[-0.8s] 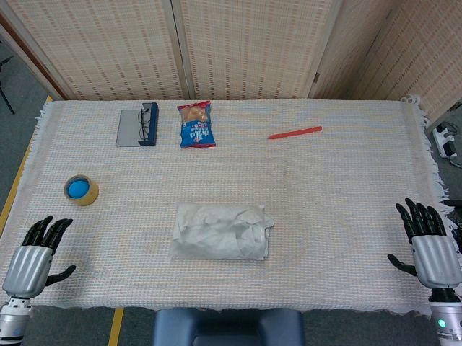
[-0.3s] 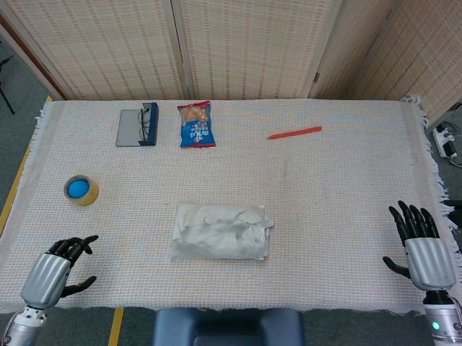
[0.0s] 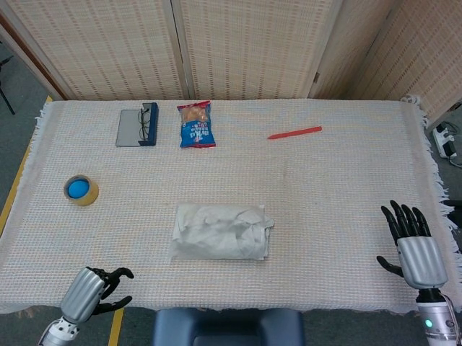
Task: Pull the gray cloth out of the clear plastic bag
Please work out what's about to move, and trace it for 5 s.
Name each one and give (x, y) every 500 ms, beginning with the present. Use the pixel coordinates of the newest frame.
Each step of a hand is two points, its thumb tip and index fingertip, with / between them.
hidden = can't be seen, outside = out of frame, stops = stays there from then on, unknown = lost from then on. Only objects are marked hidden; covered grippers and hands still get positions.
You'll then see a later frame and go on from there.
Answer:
left robot hand: (131, 298)/(133, 277) (149, 279)/(153, 259) (164, 266)/(167, 249) (172, 261)/(173, 251) (177, 255)/(177, 251) (179, 255)/(179, 251) (180, 256)/(179, 253) (178, 254)/(177, 251) (176, 253)/(175, 249) stops
right robot hand: (378, 257)/(382, 207) (375, 259)/(377, 209) (374, 260)/(374, 210) (373, 261)/(374, 211) (373, 263)/(373, 212) (369, 264)/(367, 214) (338, 257)/(331, 222) (299, 248)/(292, 224) (283, 240)/(277, 220) (273, 235)/(269, 217) (266, 231)/(264, 218)

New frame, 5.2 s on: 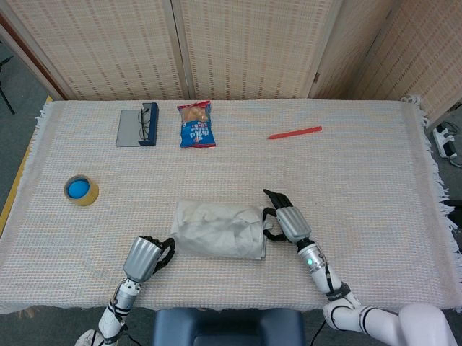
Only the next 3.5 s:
gray cloth: (220, 230) (219, 228) (237, 231) (274, 230) (318, 224) (326, 223) stops
clear plastic bag: (217, 229) (216, 228) (210, 226) (198, 223) (182, 220) (174, 220) stops
left robot hand: (174, 249)/(173, 246) (172, 248)/(171, 244) (164, 243)/(163, 239) (151, 239)/(150, 234) (134, 235)/(133, 230) (129, 241)/(133, 212) (117, 252)/(113, 210) (79, 280)/(69, 233)
right robot hand: (264, 230)/(264, 218) (263, 226)/(263, 218) (289, 225)/(287, 216) (324, 216)/(322, 207) (365, 207)/(363, 197) (375, 200)/(373, 176) (383, 234)/(390, 186) (391, 266)/(399, 216)

